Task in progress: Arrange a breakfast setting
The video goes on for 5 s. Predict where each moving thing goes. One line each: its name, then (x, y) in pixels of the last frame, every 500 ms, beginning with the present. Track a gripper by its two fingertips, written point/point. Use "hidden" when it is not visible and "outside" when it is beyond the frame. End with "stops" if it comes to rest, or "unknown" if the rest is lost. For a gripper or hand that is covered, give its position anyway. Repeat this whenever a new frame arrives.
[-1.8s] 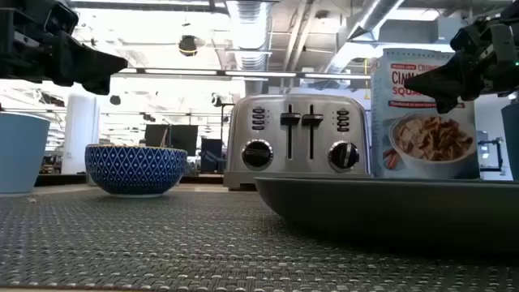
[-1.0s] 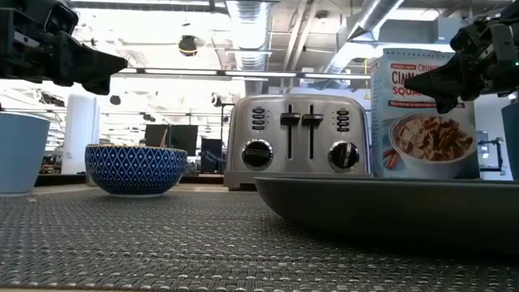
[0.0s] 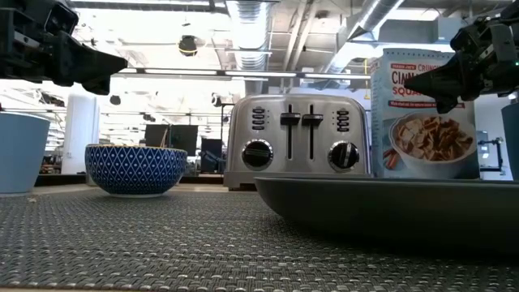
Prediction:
blue patterned bowl: (135, 170) (135, 170) (135, 170) (135, 170) (135, 170) (135, 170) (149, 158) (162, 145) (169, 146) (175, 157) (180, 167)
dark gray plate: (430, 211) (430, 211) (430, 211) (430, 211) (430, 211) (430, 211) (431, 211) (433, 211) (434, 211) (445, 212) (462, 213)
robot's left gripper: (125, 65)/(125, 65) (125, 65)/(125, 65) (137, 43)/(137, 43) (169, 54)/(169, 54) (175, 96)/(175, 93) (153, 148)/(154, 146) (142, 178)/(141, 179) (161, 162)/(161, 162) (184, 150)/(184, 150) (172, 174)/(172, 174) (184, 176)/(186, 173)

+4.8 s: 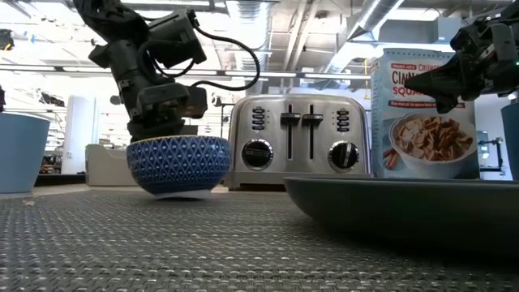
light blue cinnamon cereal bag: (425, 118) (425, 118) (425, 118) (425, 118) (425, 118) (424, 119) (422, 120) (423, 119) (427, 107) (432, 88) (437, 68)
robot's left gripper: (177, 183)/(178, 182) (183, 164)/(186, 159) (211, 98)/(213, 91) (227, 77)/(227, 69) (230, 77)/(230, 69) (230, 78)/(230, 69) (230, 78)/(230, 69) (230, 78)/(230, 69) (230, 80)/(231, 72) (236, 71)/(237, 61) (236, 71)/(237, 62)
robot's right gripper: (404, 84)/(403, 85) (406, 80)/(401, 87) (415, 19)/(404, 41) (408, 6)/(407, 22) (399, 29)/(400, 31) (388, 51)/(389, 46) (387, 69)/(386, 64) (388, 84)/(385, 82) (381, 93)/(380, 93) (392, 67)/(391, 67) (400, 19)/(400, 19)

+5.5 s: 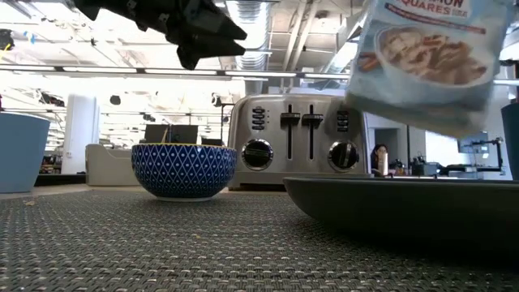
light blue cinnamon cereal bag: (432, 45) (395, 36) (359, 39) (346, 35) (332, 32) (322, 29) (309, 22) (276, 7) (266, 1) (251, 0) hidden
robot's left gripper: (246, 52)/(248, 39) (246, 55)/(254, 39) (255, 26)/(260, 3) (251, 33)/(262, 3) (274, 53)/(289, 33) (282, 43)/(283, 42) (267, 24)/(267, 23) (225, 7)/(225, 7) (223, 10)/(223, 10) outside outside
robot's right gripper: outside outside outside outside outside outside outside outside outside outside outside/(335, 10)

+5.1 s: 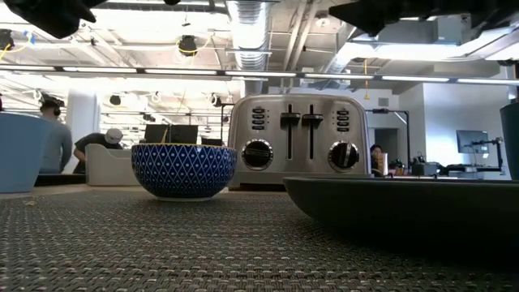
light blue cinnamon cereal bag: hidden hidden hidden hidden hidden hidden hidden (270, 0) (298, 4) (303, 23) (292, 31)
robot's left gripper: outside outside outside outside outside outside outside outside (174, 36)/(174, 22) (164, 15)/outside (157, 13)/outside
robot's right gripper: outside/(327, 11) outside/(303, 7) outside outside outside outside outside outside (360, 7)/(354, 17) (377, 20)/(367, 30) (368, 13)/(358, 23)

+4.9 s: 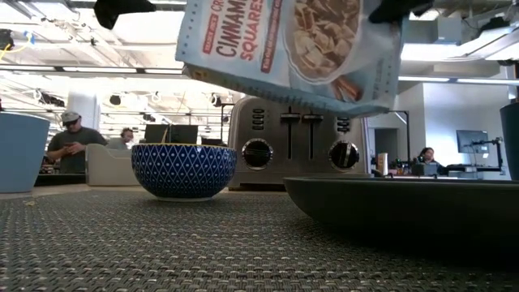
light blue cinnamon cereal bag: (294, 29) (286, 39) (277, 47) (266, 47) (261, 47) (264, 47) (264, 47) (263, 49) (264, 50) (265, 50) (267, 53)
robot's left gripper: (157, 10)/outside (156, 15)/outside (155, 17)/(154, 2) stops
robot's right gripper: (369, 15)/(359, 25) (359, 3)/(349, 14) (348, 2)/(338, 13) (341, 1)/(331, 11) (343, 1)/(333, 10) (341, 0)/(331, 9) outside/(332, 8) outside/(332, 7) (341, 0)/(332, 8) (341, 2)/(333, 10) (345, 2)/(337, 10)

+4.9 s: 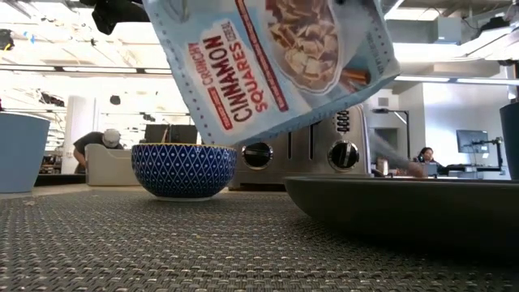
light blue cinnamon cereal bag: (267, 53) (266, 52) (265, 51) (265, 48) (267, 49) (268, 49) (267, 48) (267, 49) (269, 47) (280, 42) (294, 38)
robot's right gripper: (343, 3)/(335, 11) (345, 2)/(337, 9) outside/(335, 7) outside/(334, 7) (343, 0)/(336, 7) (345, 0)/(337, 8) outside/(337, 6) outside/(337, 7) outside/(337, 6) outside/(343, 4) outside/(359, 6)

